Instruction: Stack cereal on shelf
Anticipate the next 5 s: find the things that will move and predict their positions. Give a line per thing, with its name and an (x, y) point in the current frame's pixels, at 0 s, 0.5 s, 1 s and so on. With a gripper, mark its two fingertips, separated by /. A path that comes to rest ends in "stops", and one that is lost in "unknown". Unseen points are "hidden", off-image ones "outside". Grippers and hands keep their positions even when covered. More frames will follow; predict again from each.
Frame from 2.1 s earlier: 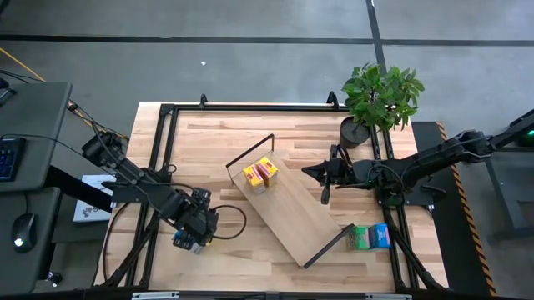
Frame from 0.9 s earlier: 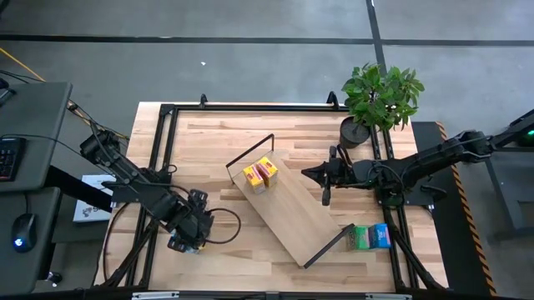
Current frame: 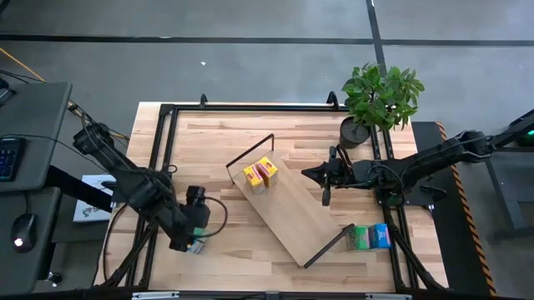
light green cereal box: (196, 231) (197, 232) (197, 232) (197, 232) (197, 232) (197, 232) (197, 231) (198, 228) (227, 228) (261, 219) (272, 217)
blue cereal box: (188, 242) (189, 243) (189, 243) (189, 243) (189, 243) (187, 244) (184, 245) (177, 251) (177, 251) (181, 243) (181, 244)
robot's left gripper: (209, 212)/(203, 235) (206, 222)/(198, 244) (200, 219)/(193, 240) (199, 214)/(192, 235) (199, 217)/(192, 237) (197, 216)/(190, 235) (196, 219)/(191, 231) (194, 220)/(191, 228) (212, 213)/(209, 222) (256, 207)/(250, 214) (270, 206)/(264, 212)

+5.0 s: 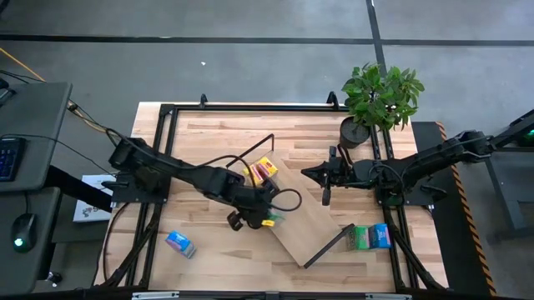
light green cereal box: (272, 217) (270, 208) (269, 202) stops
robot's left gripper: (270, 206)/(264, 212) (270, 201)/(264, 207) (272, 195)/(263, 204) (272, 188)/(263, 199) (246, 193)/(239, 206) (221, 172)/(220, 187) stops
robot's right gripper: (301, 172)/(301, 172) (301, 172)/(301, 172) (301, 172)/(301, 172) (301, 172)/(301, 172) (301, 171)/(301, 171) (303, 160)/(303, 157) (343, 214)/(351, 207) (365, 255)/(377, 250) (363, 244)/(375, 241) (355, 236)/(367, 233) (356, 236)/(368, 234)

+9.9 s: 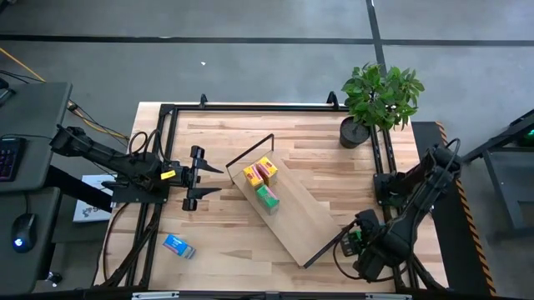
green cereal box: (358, 238) (356, 239) hidden hidden hidden hidden hidden (276, 191) hidden hidden hidden
robot's right gripper: (356, 240)/(371, 236) (354, 241)/(369, 238) (353, 242)/(369, 239) (356, 243)/(367, 240) (356, 260)/(362, 256) (316, 238)/(319, 232) (292, 186)/(297, 181) (287, 184)/(291, 179) (281, 189)/(285, 184) stops

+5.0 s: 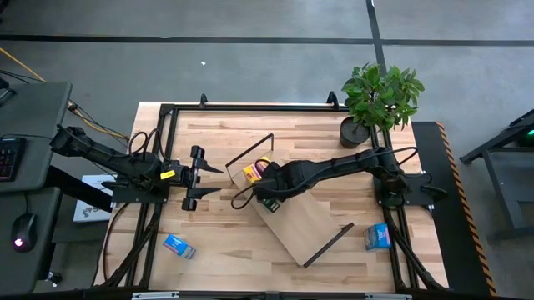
robot's right gripper: (281, 189)/(285, 184) (279, 192)/(284, 187) (278, 193)/(286, 184) (281, 189)/(289, 178) (285, 209)/(291, 196) (305, 244)/(309, 229) (377, 244)/(390, 239) (378, 234)/(392, 231) (375, 236)/(388, 232) (376, 235)/(391, 231) (373, 237)/(389, 232)

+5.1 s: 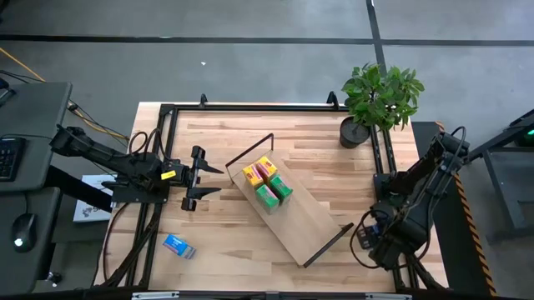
blue cereal box: (378, 237) (378, 237) hidden hidden hidden (345, 245) (310, 219) hidden hidden hidden hidden
robot's right gripper: (373, 235)/(390, 231) (370, 235)/(386, 231) (372, 237)/(389, 233) (370, 237)/(385, 233) (377, 241)/(384, 239) (350, 243)/(353, 239) (314, 220)/(318, 214) (304, 210)/(308, 204) (298, 210)/(303, 205) stops

